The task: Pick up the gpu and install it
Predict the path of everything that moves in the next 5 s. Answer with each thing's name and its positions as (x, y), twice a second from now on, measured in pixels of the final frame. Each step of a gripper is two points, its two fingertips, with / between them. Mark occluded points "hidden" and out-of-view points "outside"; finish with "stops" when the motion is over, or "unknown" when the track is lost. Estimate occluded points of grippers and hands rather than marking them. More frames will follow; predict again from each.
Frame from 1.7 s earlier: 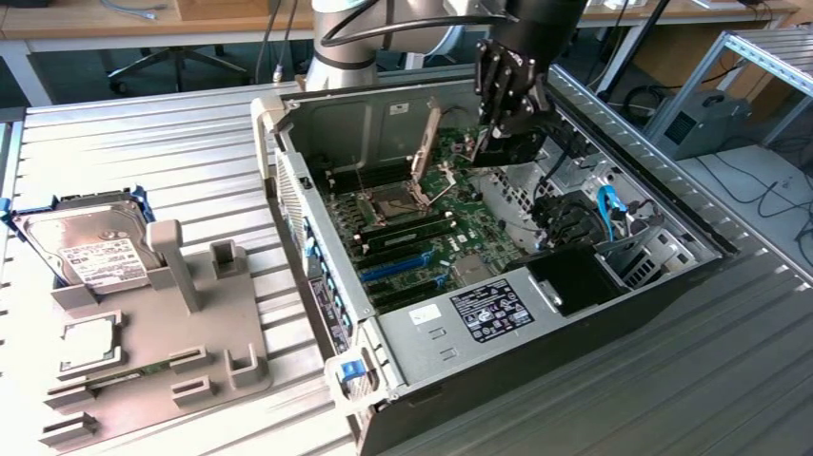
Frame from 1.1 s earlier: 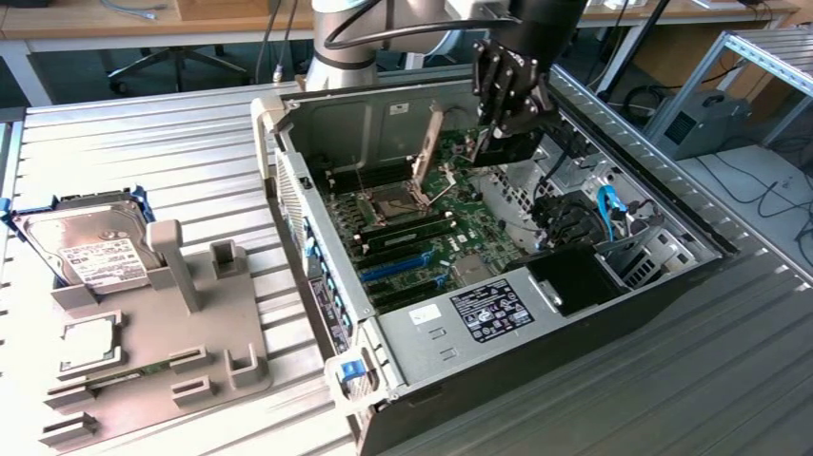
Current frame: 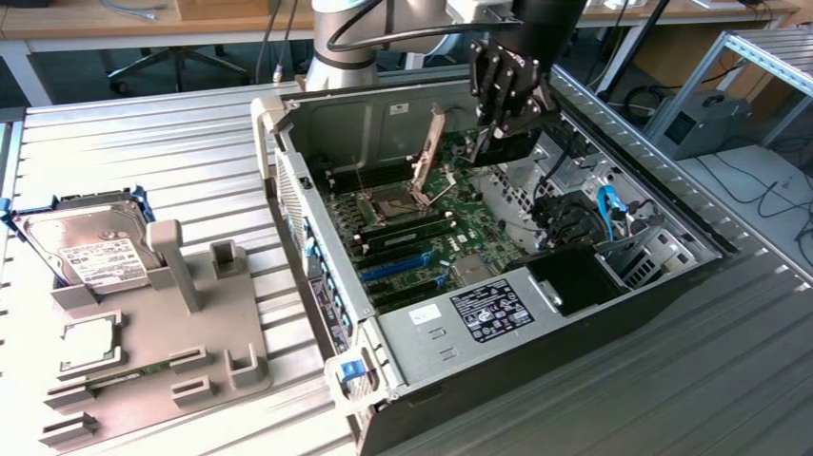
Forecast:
green graphics card with black fan: (476, 146) (475, 148) (473, 150) (472, 153) (471, 155) (470, 158) (469, 160) (468, 162) stops
gripper: (483, 137)/(490, 147) (481, 139)/(488, 149) (479, 142)/(487, 152) (478, 145)/(486, 154) (477, 147)/(485, 157) (476, 149)/(483, 159) (475, 151)/(482, 161) (474, 153)/(481, 162) stops

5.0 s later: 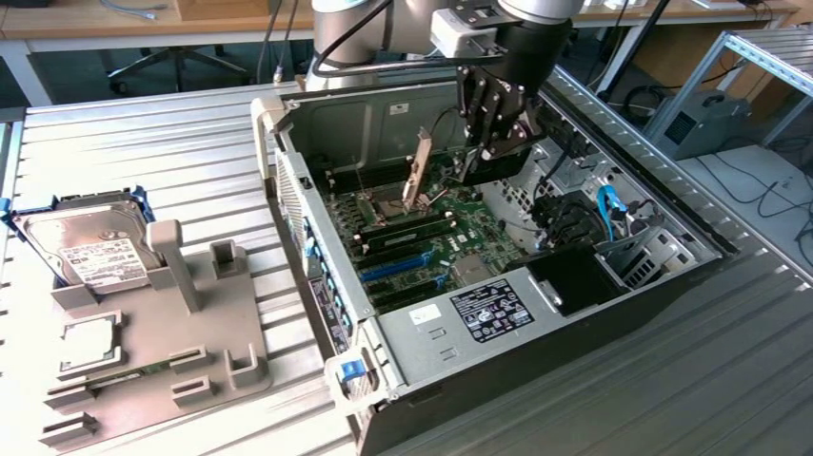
green graphics card with black fan: (465, 167) (464, 169) (463, 170) (462, 172) (461, 174) (460, 177) (459, 179) (458, 181) (457, 183) stops
gripper: (472, 157)/(479, 167) (471, 159)/(478, 168) (469, 160)/(477, 170) (468, 162)/(476, 172) (467, 164)/(474, 174) (466, 167)/(473, 176) (465, 169)/(472, 179) (464, 171)/(472, 181) (464, 174)/(471, 184) stops

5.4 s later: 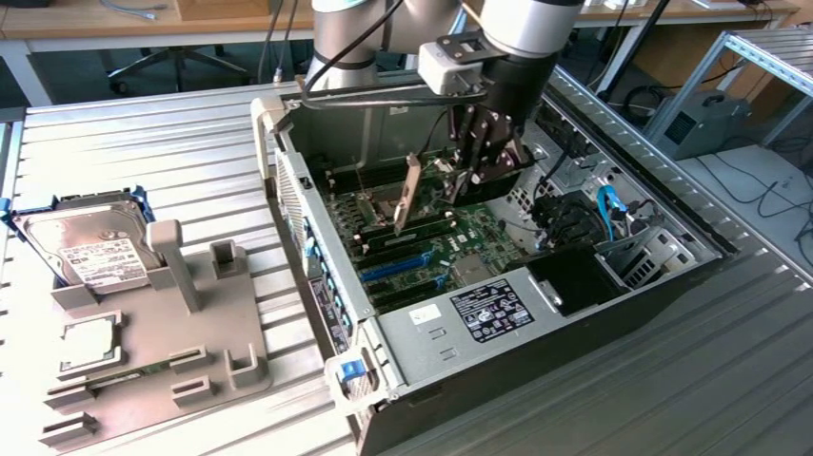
green graphics card with black fan: (455, 189) (454, 190) (454, 191) (453, 192) (451, 194) (451, 195) (450, 196) (449, 197) (447, 199) stops
gripper: (462, 180)/(469, 190) (462, 181)/(469, 191) (461, 182)/(468, 192) (461, 183)/(468, 193) (460, 185)/(467, 195) (459, 186)/(466, 196) (458, 187)/(465, 197) (457, 189)/(464, 199) (455, 190)/(462, 200) stops

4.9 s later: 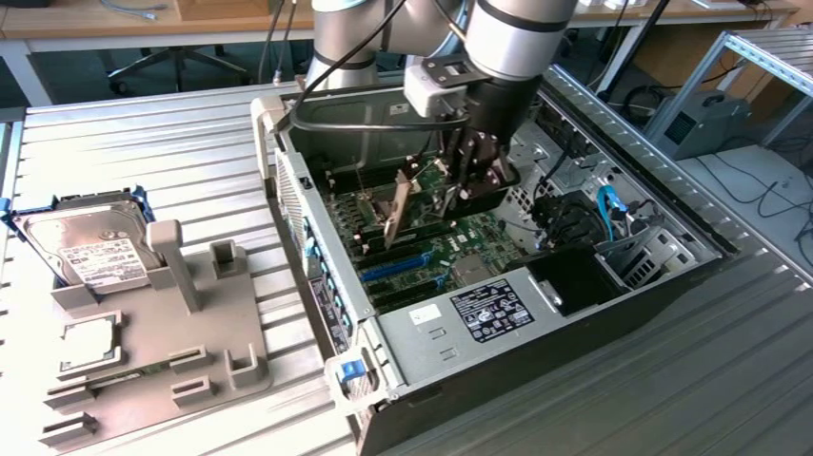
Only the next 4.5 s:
green graphics card with black fan: (445, 203) (443, 205) (442, 207) (440, 209) (440, 211) (438, 213) (434, 216) (430, 220) (424, 225) (419, 230)
gripper: (452, 194)/(459, 204) (450, 196)/(457, 206) (448, 198)/(454, 208) (446, 201)/(453, 211) (445, 203)/(452, 213) (444, 205)/(451, 215) (441, 207)/(448, 218) (436, 210)/(443, 221) (432, 214)/(439, 225) (429, 219)/(435, 230)

